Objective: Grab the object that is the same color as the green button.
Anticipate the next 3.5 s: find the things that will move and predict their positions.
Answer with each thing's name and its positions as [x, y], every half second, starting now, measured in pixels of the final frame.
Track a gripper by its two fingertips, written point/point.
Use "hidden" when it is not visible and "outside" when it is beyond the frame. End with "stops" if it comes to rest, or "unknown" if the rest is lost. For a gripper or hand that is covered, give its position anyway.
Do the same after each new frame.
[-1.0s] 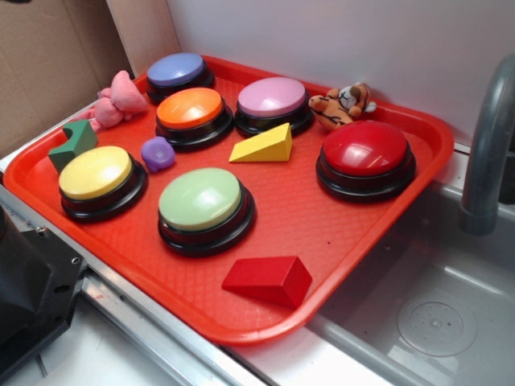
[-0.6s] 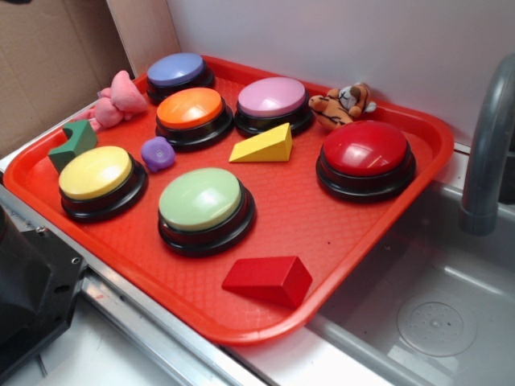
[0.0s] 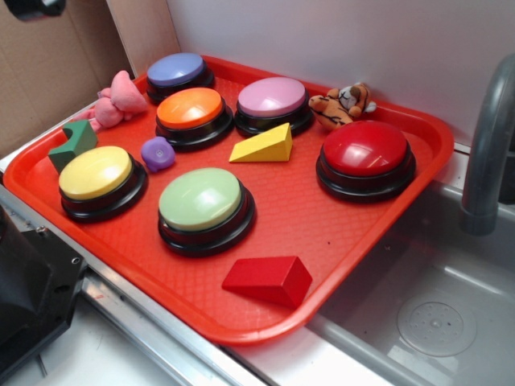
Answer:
green arch block: [73, 146] [73, 146] [73, 146] [73, 146] [73, 146] [75, 141] [91, 112] [108, 84]
robot's right gripper: outside/[49, 18] [12, 67]/[69, 55] [33, 101]/[89, 88] [52, 134]/[105, 119] [65, 159]/[115, 145] [81, 157]/[109, 149] [88, 126]/[112, 120] [128, 86]/[152, 84]

